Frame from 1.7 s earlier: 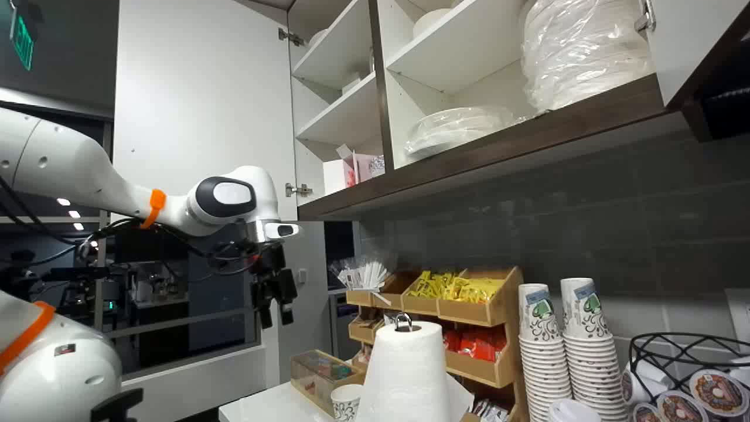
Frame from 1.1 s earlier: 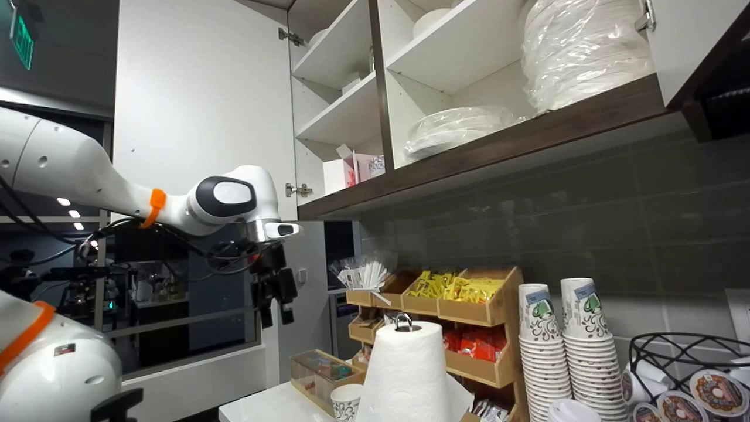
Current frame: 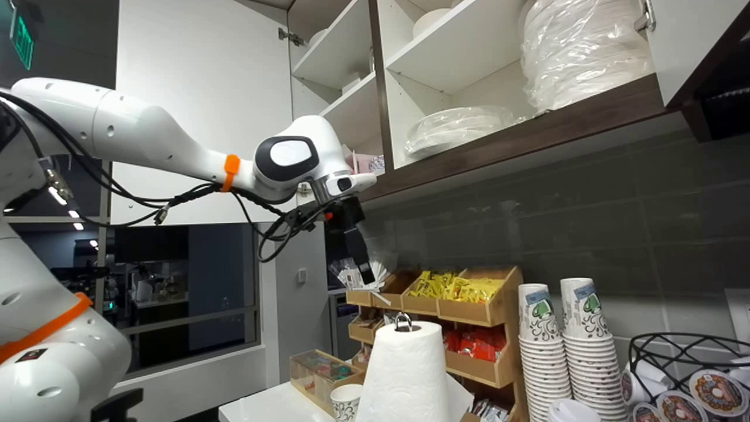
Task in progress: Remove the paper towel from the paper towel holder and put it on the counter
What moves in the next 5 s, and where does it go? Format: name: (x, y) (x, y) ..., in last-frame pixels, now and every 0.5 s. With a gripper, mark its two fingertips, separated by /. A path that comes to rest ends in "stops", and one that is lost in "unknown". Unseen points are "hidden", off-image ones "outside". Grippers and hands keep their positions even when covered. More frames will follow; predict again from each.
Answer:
white paper towel roll: (408, 382) (408, 382) (408, 382) (408, 382) (408, 382) (408, 382) (408, 382) (409, 379) (411, 376) (416, 370) (421, 363)
gripper: (372, 282)/(369, 279) (398, 292)/(403, 285) (411, 311)/(421, 300) (416, 321)/(428, 309) (419, 327)/(429, 317) (413, 327)/(425, 316) (412, 331)/(421, 323) (417, 332)/(420, 329) (419, 328)/(421, 326) (420, 315)/(421, 313) (420, 303)/(420, 302)

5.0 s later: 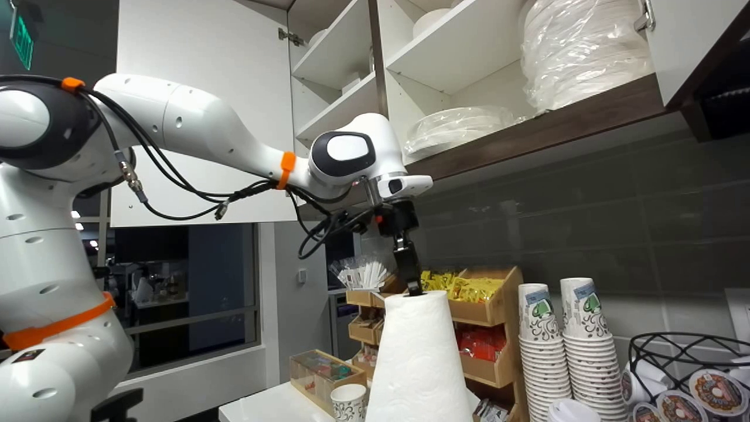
white paper towel roll: (421, 363) (428, 352) (435, 340) (439, 320) (435, 301) (428, 287) (427, 283) (425, 278) (418, 266) (405, 257) (380, 260)
metal wire paper towel holder: hidden hidden hidden hidden hidden (431, 396) hidden hidden hidden hidden (439, 379)
gripper: (420, 303)/(420, 302) (420, 291)/(420, 290) (418, 258)/(419, 259) (415, 228)/(415, 230) (410, 202)/(409, 204) (395, 191)/(394, 193) (388, 182)/(386, 185) (389, 178)/(386, 182) (383, 160)/(381, 164) (368, 148)/(365, 152) (348, 152)/(345, 156)

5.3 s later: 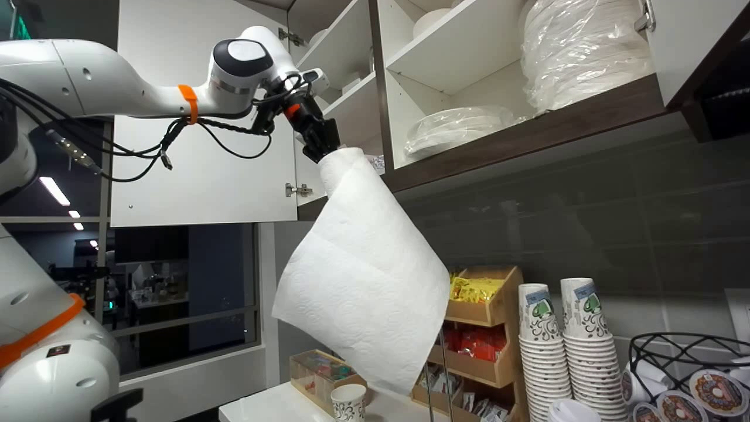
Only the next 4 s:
white paper towel roll: (363, 268) (376, 287) (389, 307) (400, 313) (397, 328) (398, 351) (395, 368) (393, 379) (391, 381)
gripper: (342, 169)/(338, 173) (347, 211)/(342, 213) (356, 230)/(351, 231) (375, 243)/(370, 243) (377, 267)/(373, 267) (379, 297)/(374, 297) (380, 317)/(375, 316) (378, 329)/(373, 328) (383, 324)/(368, 320)

